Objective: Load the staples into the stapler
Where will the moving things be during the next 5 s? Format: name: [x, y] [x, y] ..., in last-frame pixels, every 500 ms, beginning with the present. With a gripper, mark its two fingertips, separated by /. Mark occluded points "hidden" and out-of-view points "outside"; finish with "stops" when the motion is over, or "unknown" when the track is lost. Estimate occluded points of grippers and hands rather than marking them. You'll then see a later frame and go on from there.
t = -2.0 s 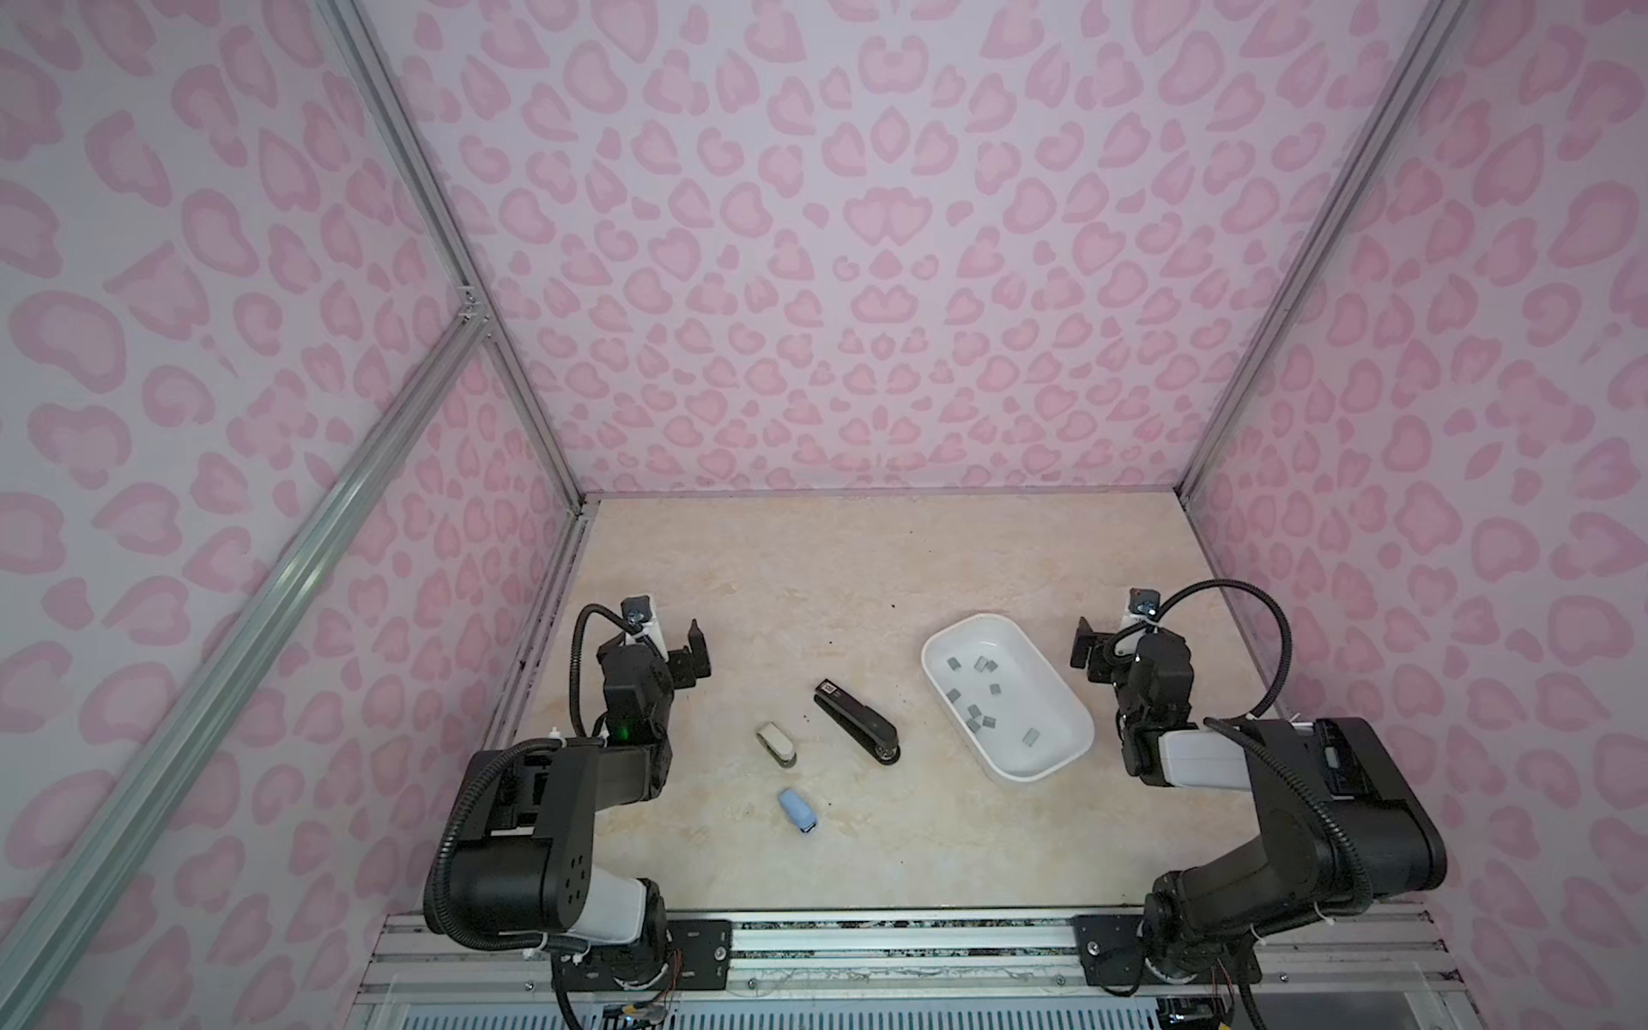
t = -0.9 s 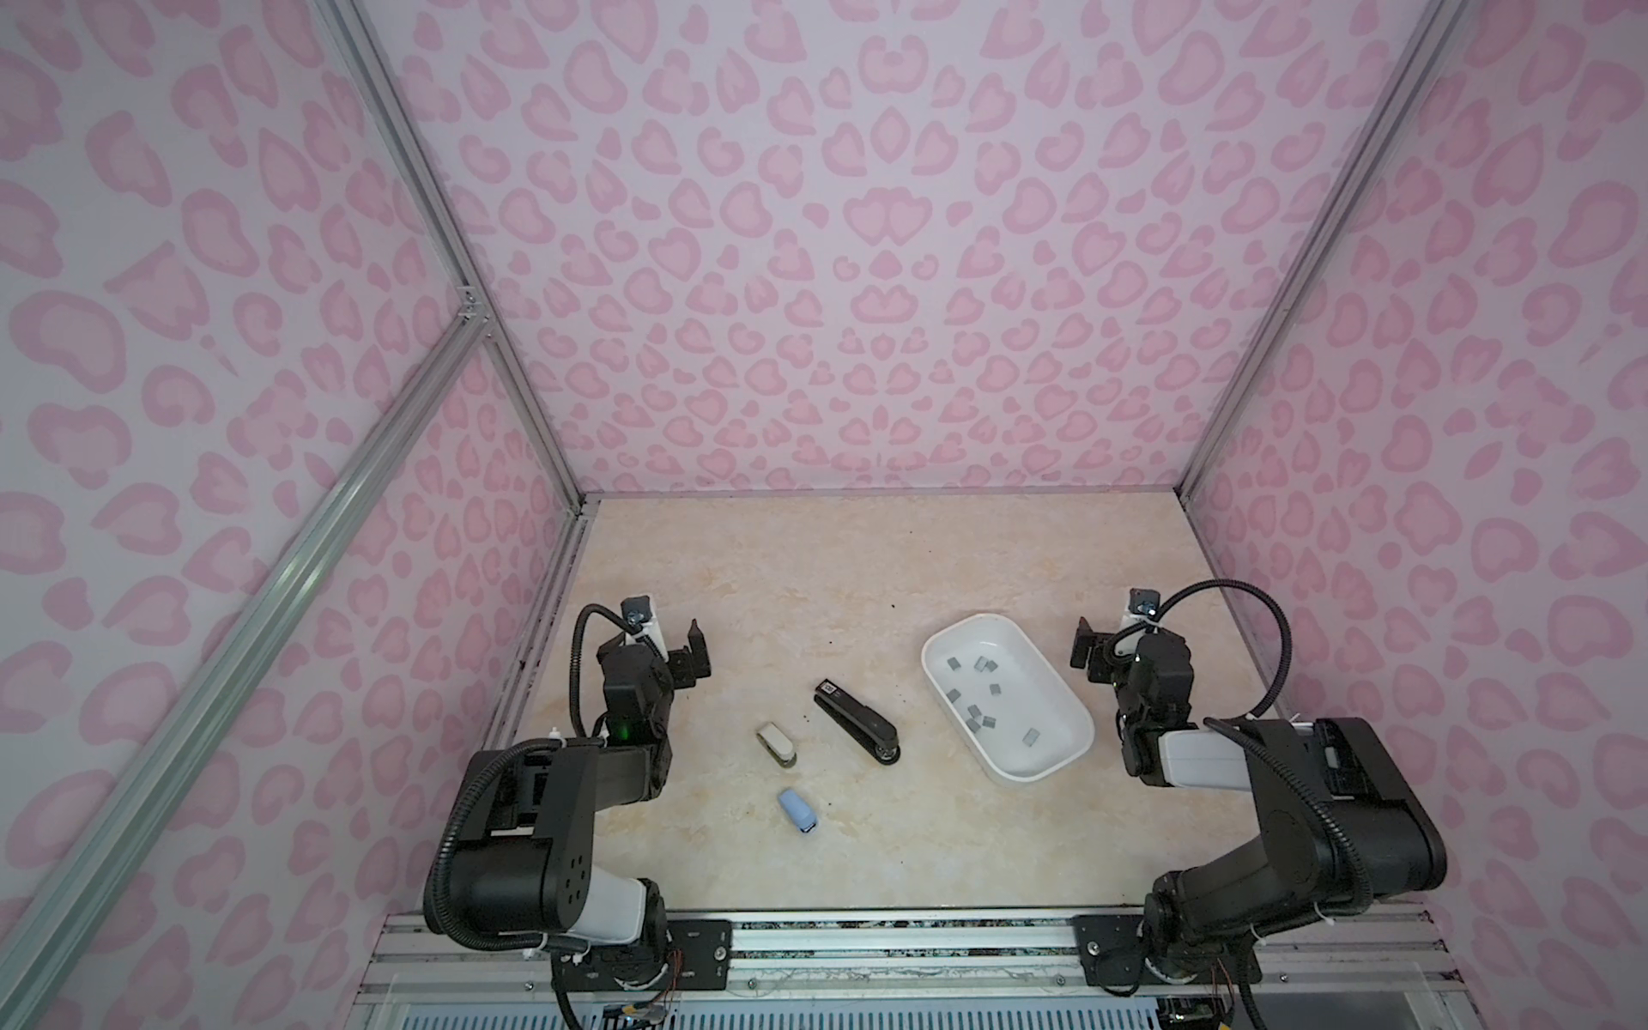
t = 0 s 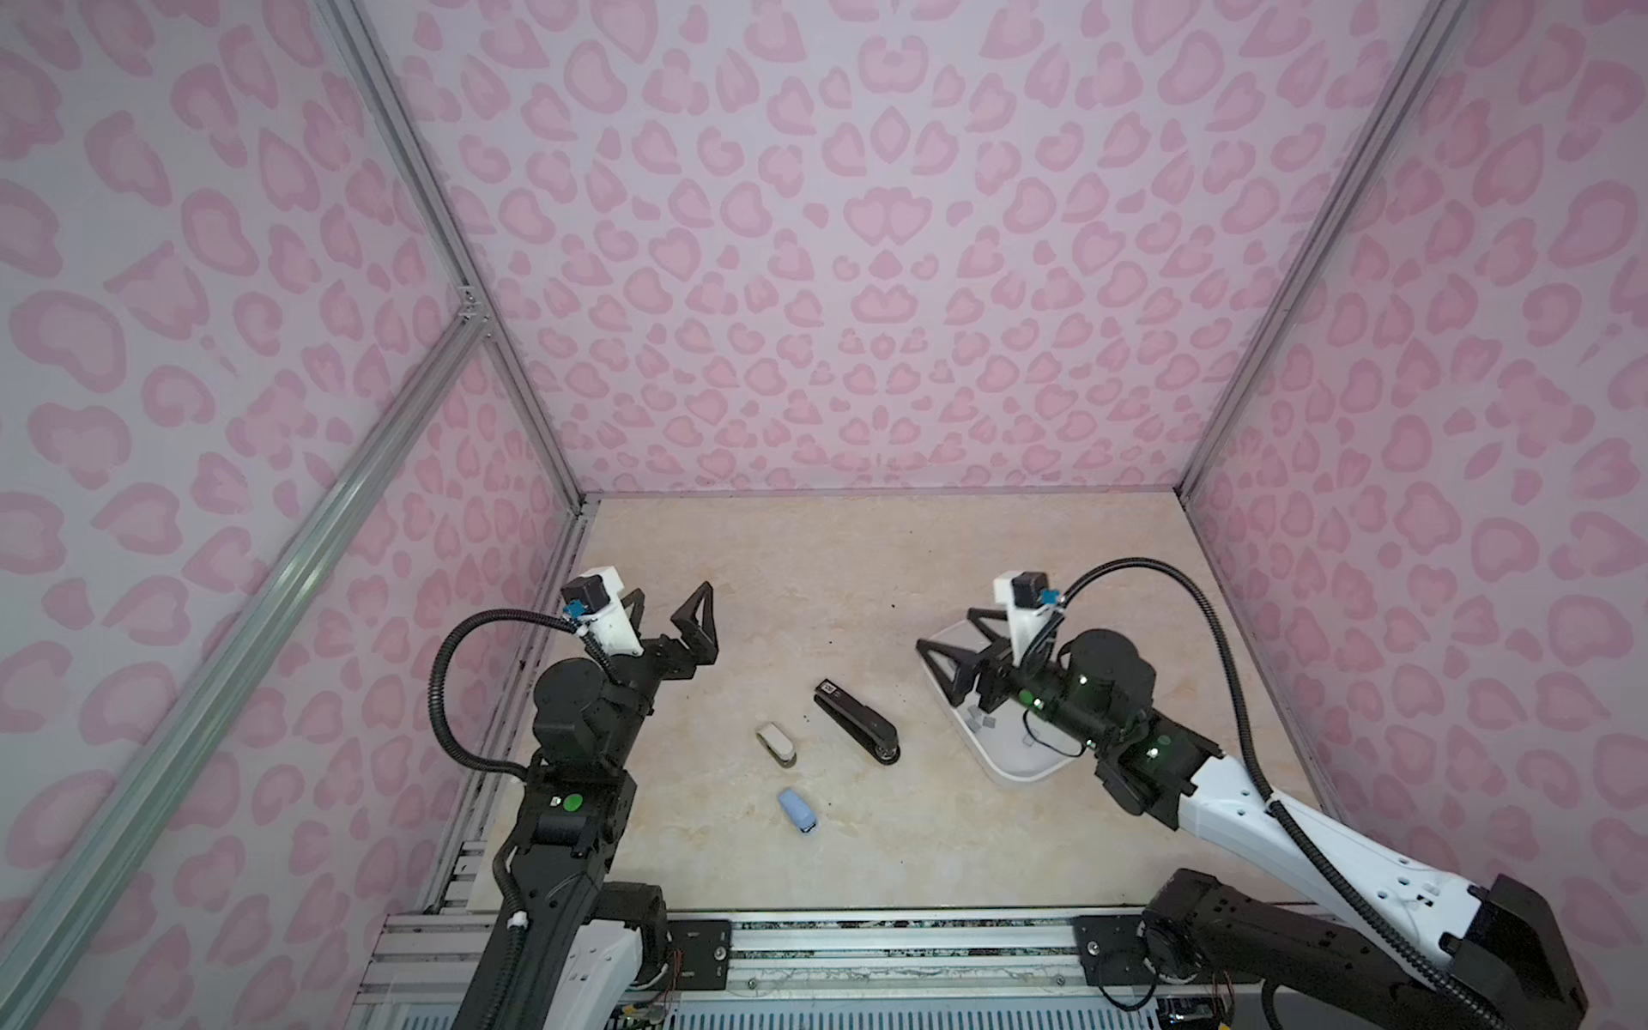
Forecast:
robot's left gripper: [643, 592]/[708, 587] [646, 598]/[706, 586] [711, 625]/[763, 626] [803, 654]/[849, 676] [816, 664]/[860, 694] [823, 668]/[868, 700] [812, 649]/[861, 679] [794, 640]/[849, 672] [774, 628]/[829, 669] [837, 643]/[871, 685] [871, 664]/[894, 707]
robot's right gripper: [921, 643]/[967, 615] [824, 752]/[858, 712] [852, 775]/[875, 752] [897, 781]/[913, 770] [895, 759]/[913, 749] [889, 717]/[905, 710] [884, 757]/[911, 743] [860, 733]/[884, 720] [886, 717]/[909, 706] [897, 702]/[920, 694] [911, 702]/[938, 693]

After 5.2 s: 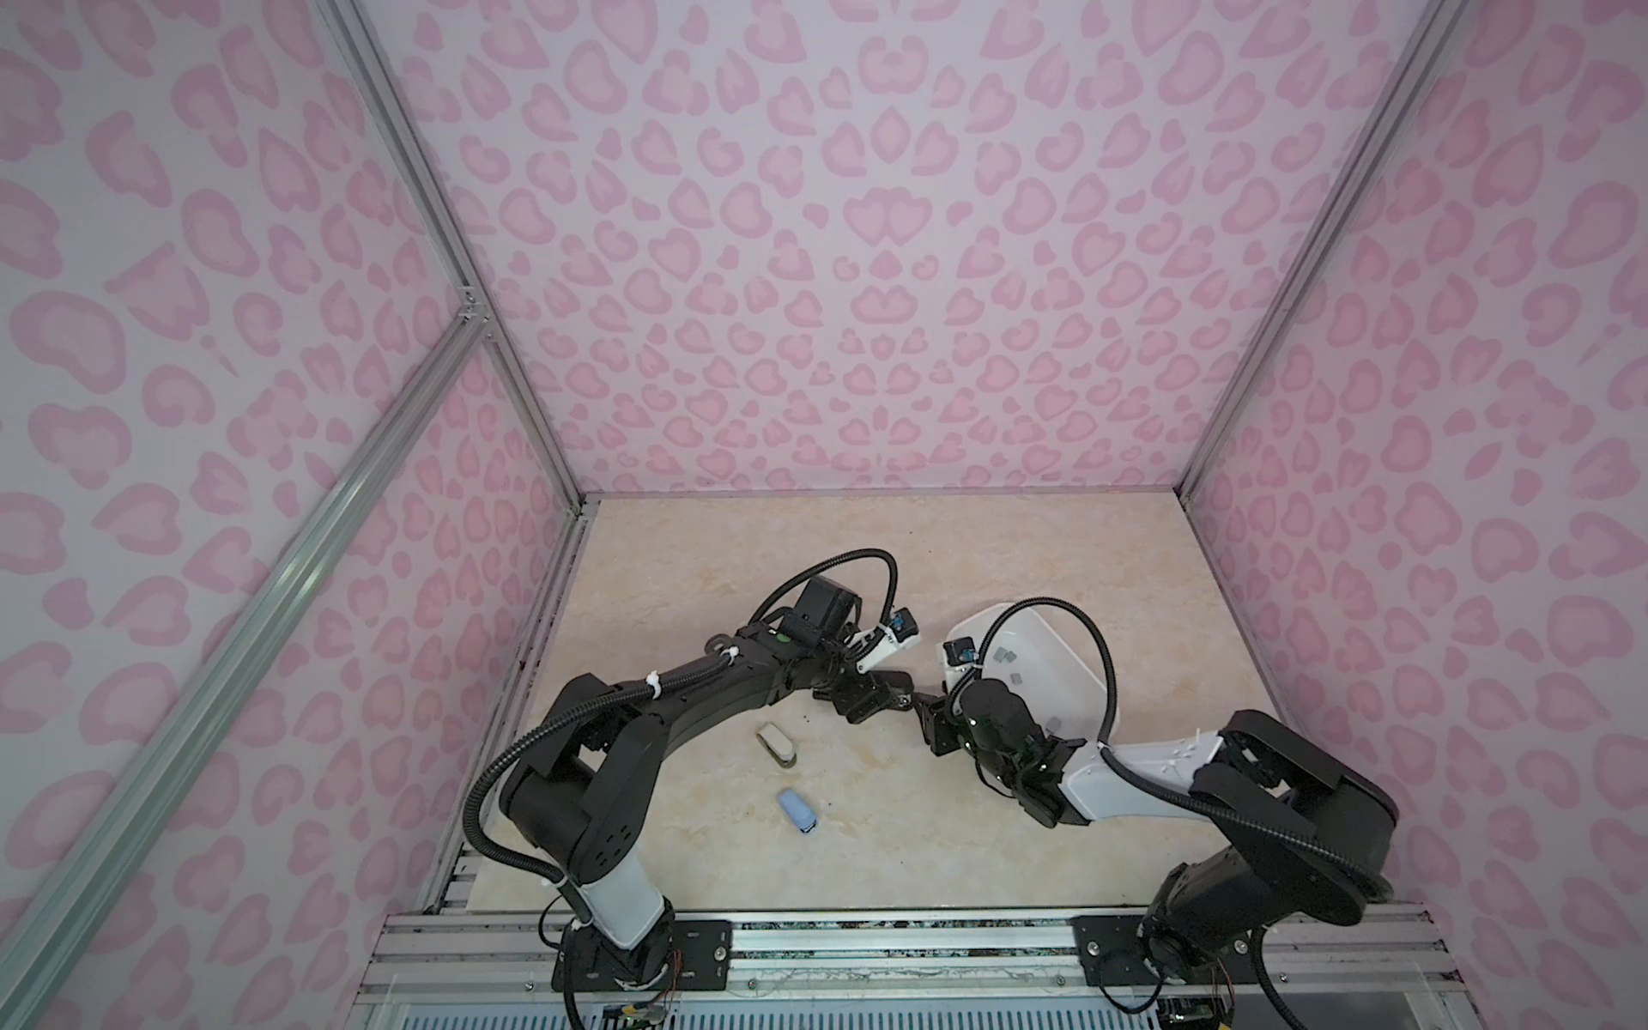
robot's left gripper: [876, 659]/[897, 702] [886, 656]/[901, 698] [895, 672]/[901, 692] [893, 671]/[901, 696] [896, 676]/[900, 689] [898, 674]/[903, 693] [907, 689]/[912, 708] [909, 689]/[915, 708] [915, 685]/[920, 705] [908, 678]/[912, 698] [902, 691]/[905, 711]
robot's right gripper: [912, 695]/[941, 686] [967, 680]/[1002, 675] [976, 688]/[1012, 684] [976, 690]/[1011, 686] [969, 692]/[1004, 688] [956, 681]/[983, 677] [944, 683]/[968, 678] [930, 688]/[949, 684] [927, 690]/[944, 686] [938, 698]/[963, 691] [965, 707]/[998, 682]

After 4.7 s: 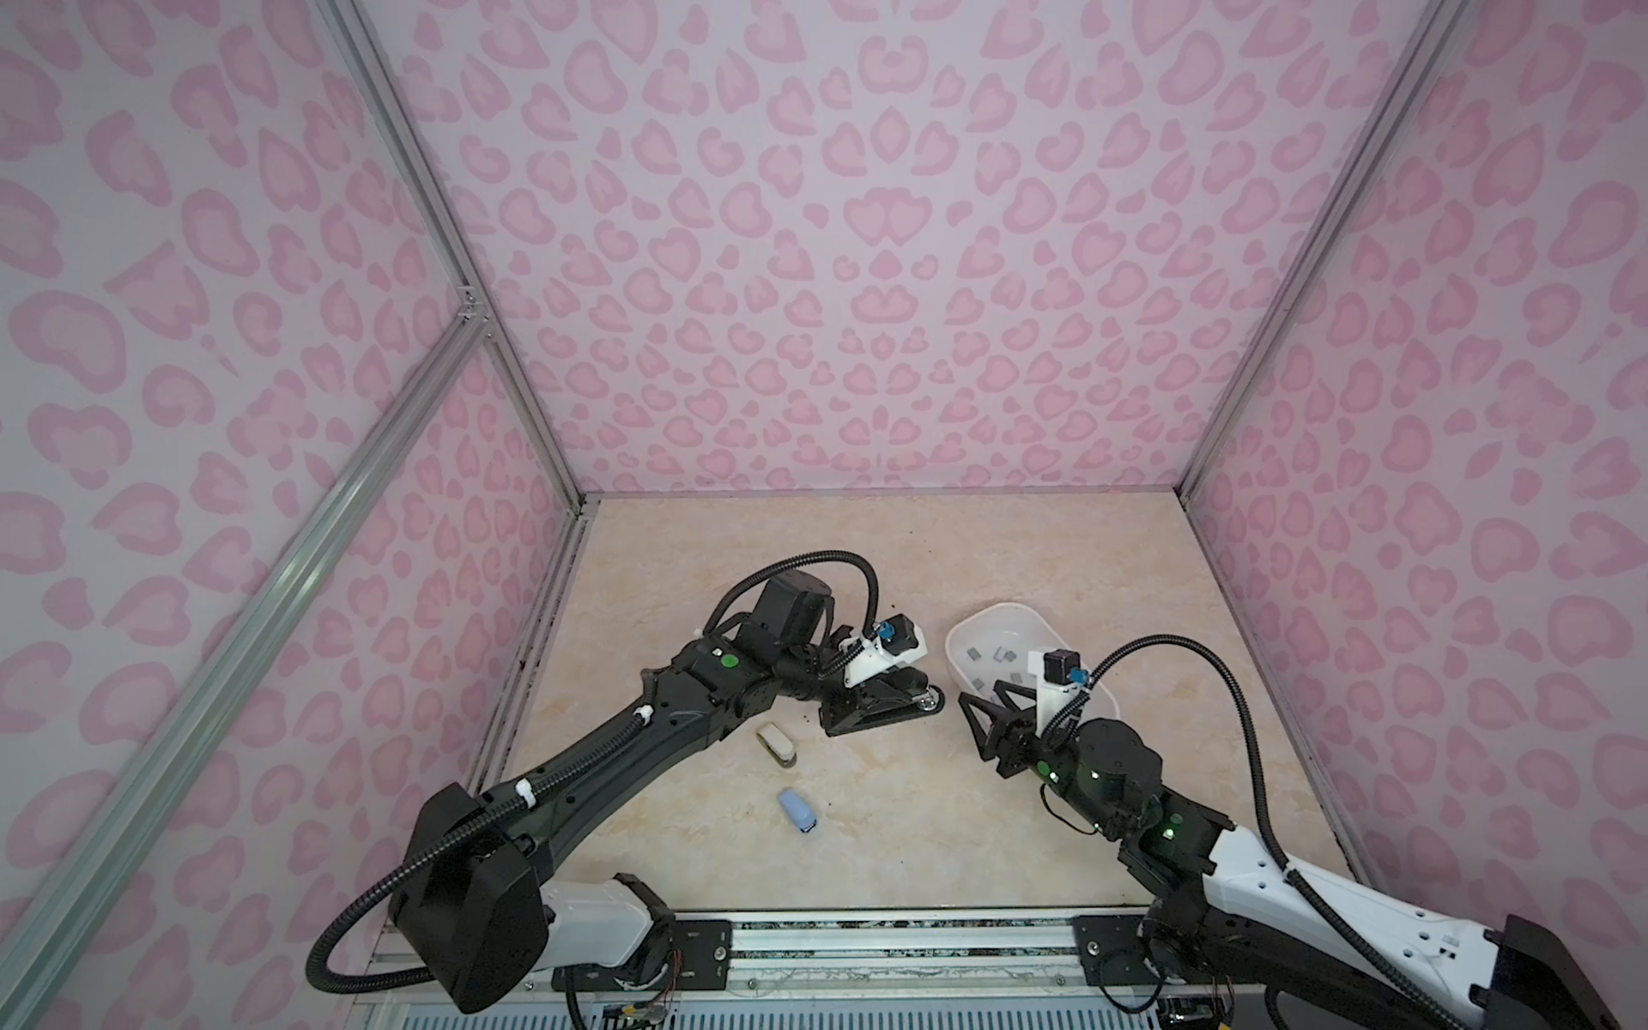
black stapler: [881, 706] [877, 720] [874, 734] [869, 741] [866, 744] [864, 744] [868, 744] [881, 740] [887, 727] [899, 700] [885, 692]
robot's left gripper: [905, 679]/[909, 699] [900, 704]/[902, 725] [902, 713]/[902, 734] [899, 720]/[899, 741] [897, 721]/[897, 743] [896, 720]/[895, 742] [879, 710]/[878, 733] [845, 698]/[846, 721] [814, 678]/[817, 701] [796, 646]/[797, 648] [773, 603]/[795, 629]
robot's right gripper: [962, 696]/[993, 685] [936, 726]/[961, 688] [911, 759]/[924, 715] [895, 751]/[900, 731] [882, 751]/[885, 732] [876, 751]/[878, 740] [888, 752]/[889, 744] [911, 753]/[913, 745] [933, 739]/[935, 731] [937, 733]/[940, 726] [925, 709]/[929, 702]

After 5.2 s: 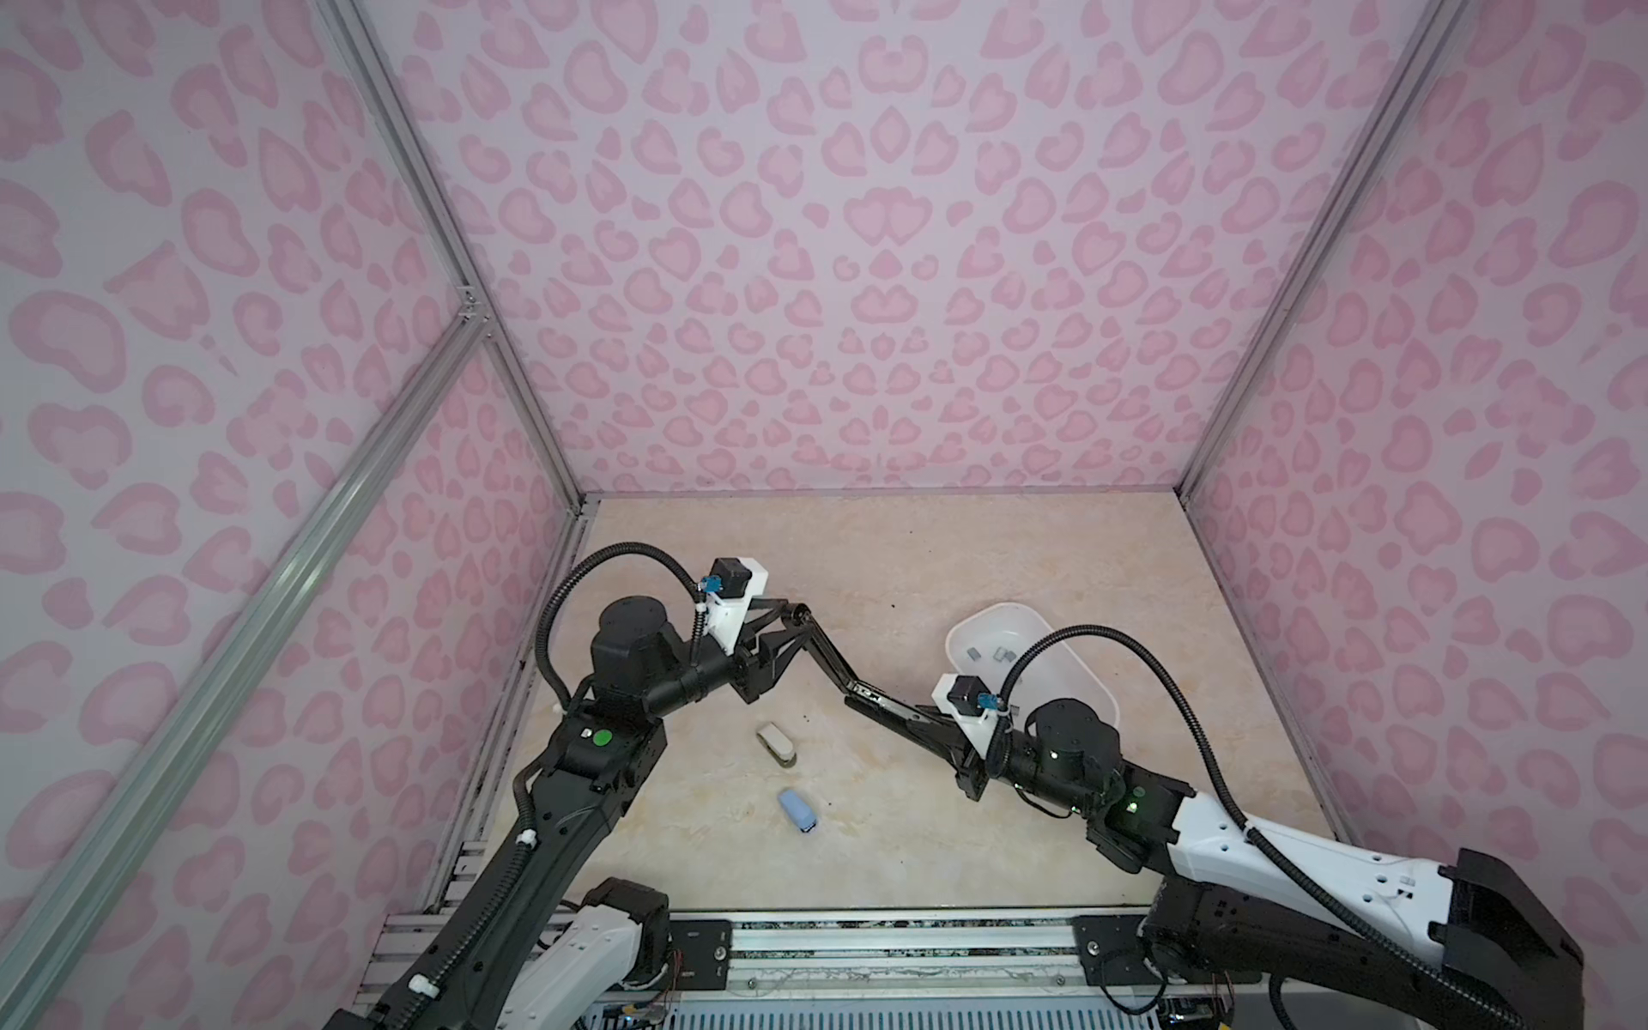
robot's left gripper: [788, 604]/[813, 628] [798, 600]/[826, 614] [795, 595]/[823, 606] [761, 581]/[795, 589] [728, 597]/[777, 588] [689, 657]/[740, 635] [689, 643]/[742, 624] [697, 638]/[751, 622] [693, 638]/[748, 621] [680, 638]/[736, 620] [677, 639]/[733, 620]
robot's right gripper: [909, 720]/[913, 713] [912, 717]/[916, 710] [918, 717]/[923, 710] [920, 707]/[925, 701] [902, 695]/[908, 690] [897, 693]/[904, 689] [894, 694]/[900, 691] [901, 698]/[922, 690] [843, 717]/[874, 693] [763, 774]/[787, 737] [767, 761]/[791, 733]

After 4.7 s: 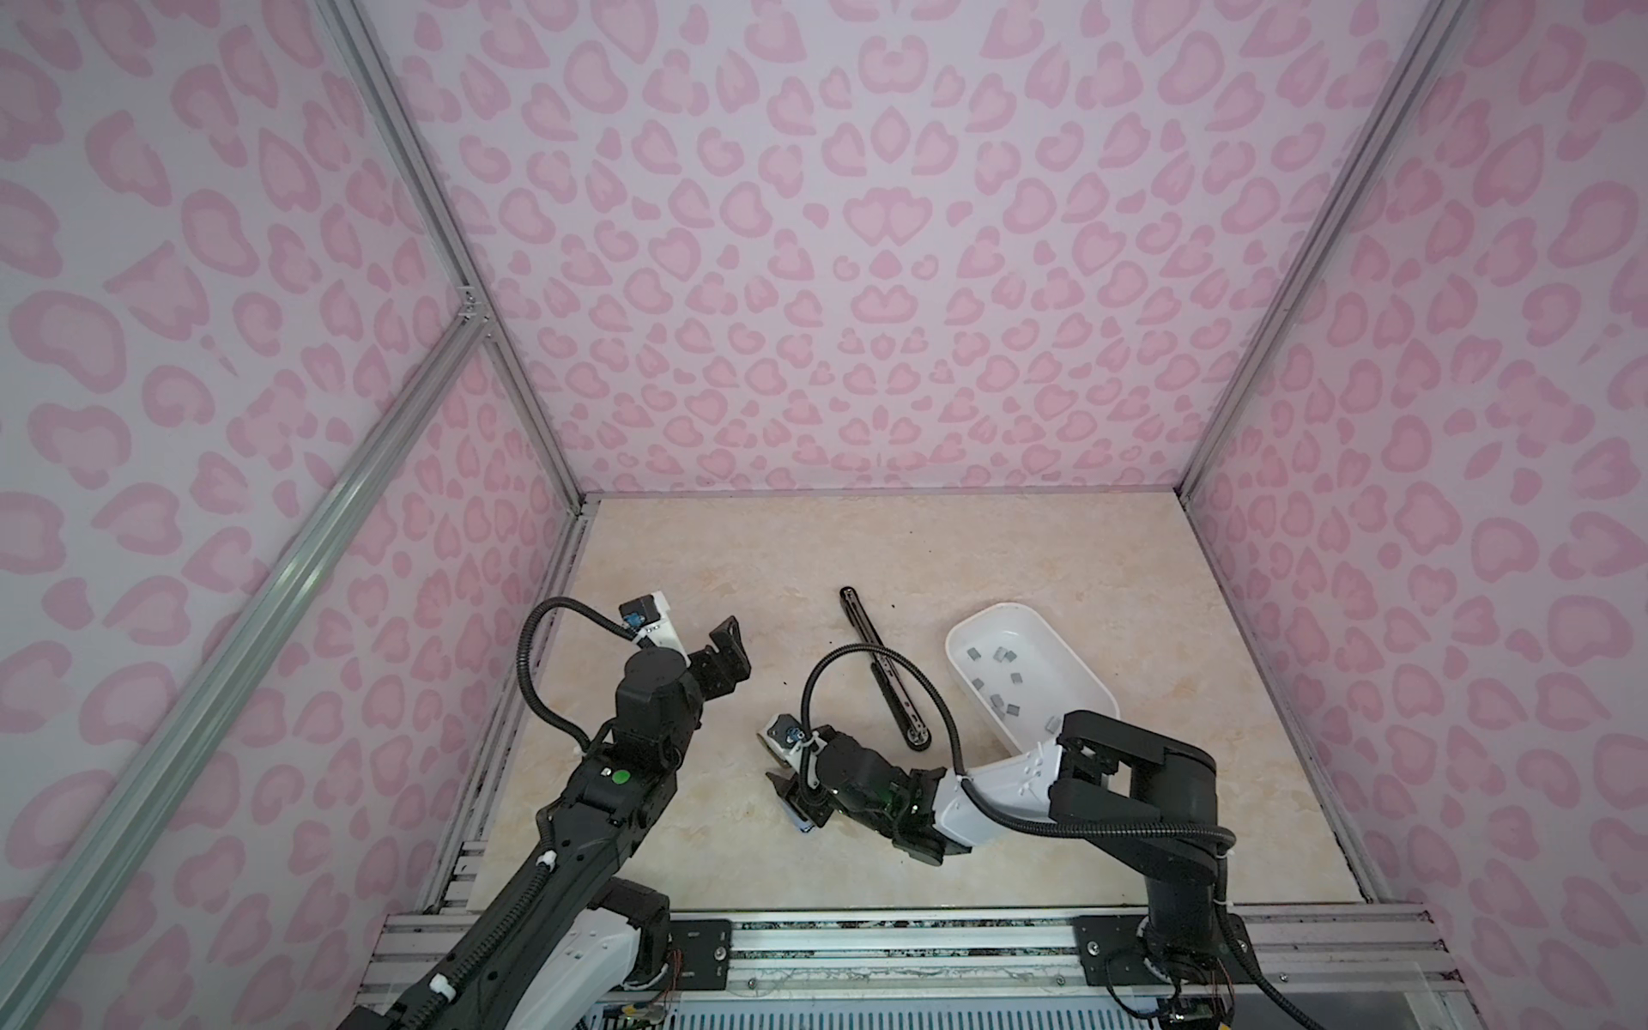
small beige stapler: [775, 744] [777, 746] [803, 755] [845, 774] [851, 779] [853, 772] [855, 770] hidden hidden hidden hidden
robot's left gripper: [678, 639]/[734, 621] [677, 639]/[733, 620] [679, 639]/[734, 620] [715, 634]/[768, 623] [741, 630]/[793, 627] [747, 631]/[800, 629] [787, 683]/[834, 692] [832, 748]/[872, 775] [849, 750]/[881, 776] [858, 760]/[873, 774] [867, 767]/[879, 777]
robot's right gripper: [768, 774]/[794, 739] [770, 752]/[786, 734] [796, 747]/[805, 737] [849, 786]/[858, 772] [861, 804]/[878, 776] [874, 781]/[888, 765] [877, 777]/[891, 762] [907, 786]/[921, 770] stops

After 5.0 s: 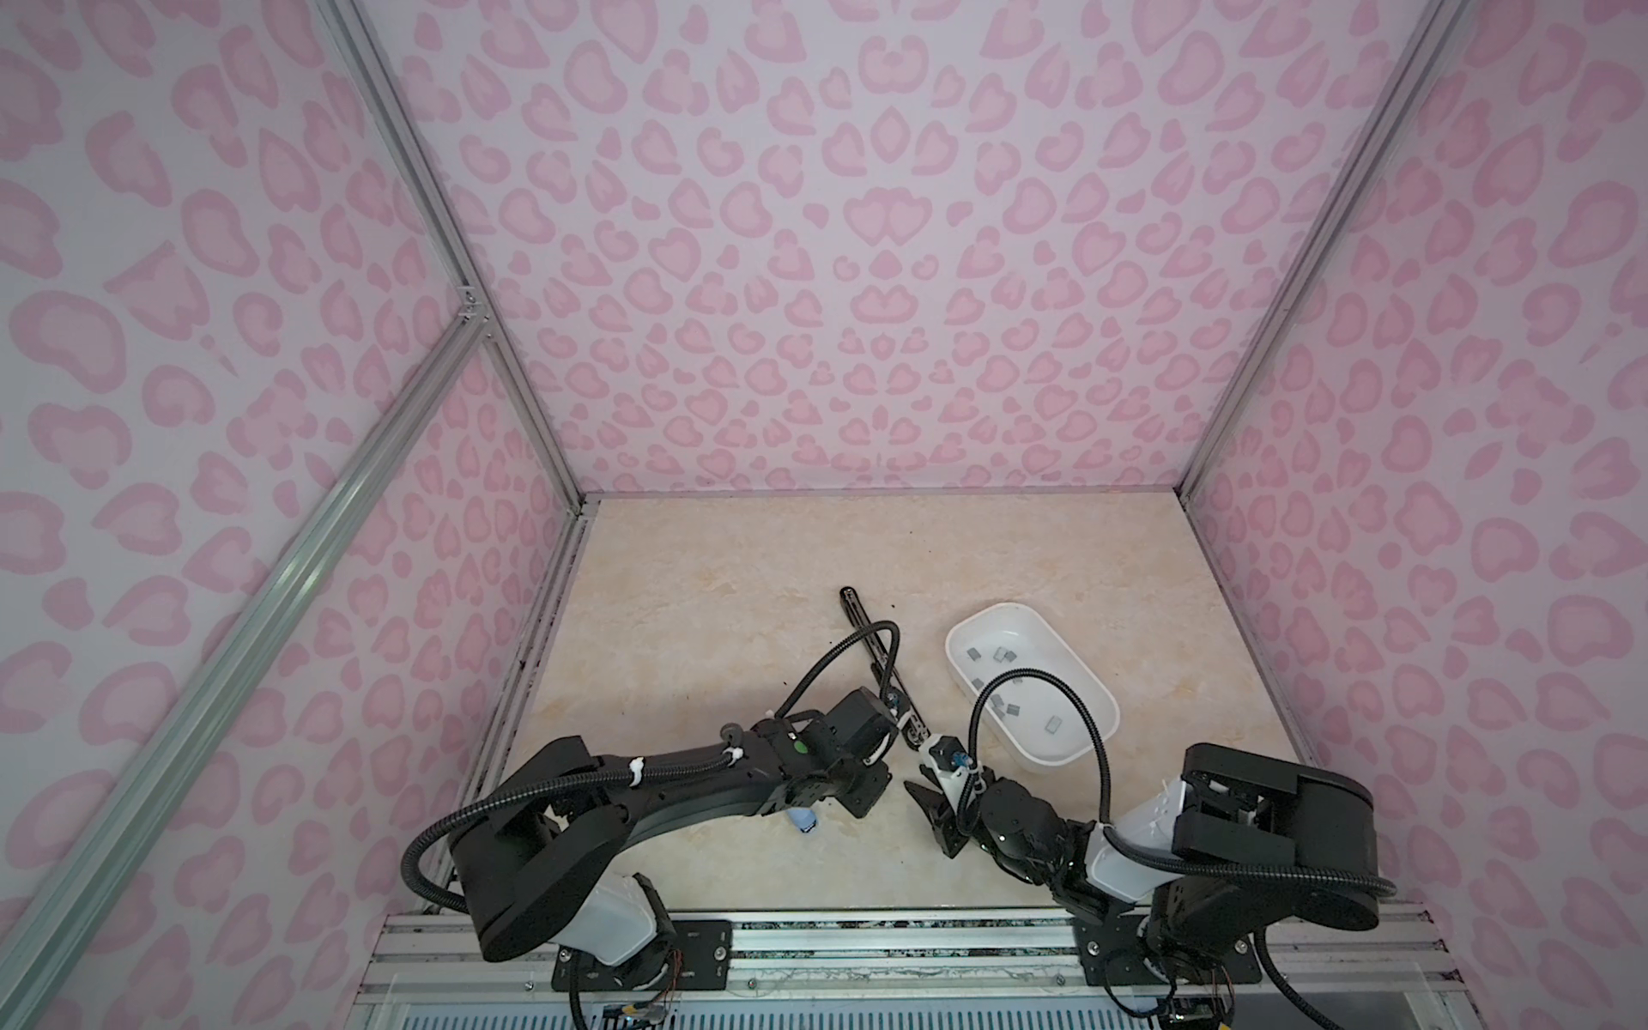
robot's left gripper: [867, 767]/[879, 777] [887, 782]/[897, 795] [889, 783]/[899, 796] [895, 784]/[904, 798] [907, 699]/[918, 715] [898, 732]/[905, 749] stops
robot's right gripper: [907, 784]/[920, 771] [911, 776]/[922, 766] [901, 783]/[911, 774] [897, 782]/[906, 772] [922, 710]/[928, 704] [948, 700]/[948, 700] [911, 731]/[911, 731] [897, 756]/[897, 756] [879, 764]/[879, 763] [885, 766]/[894, 754] [926, 755]/[947, 726]

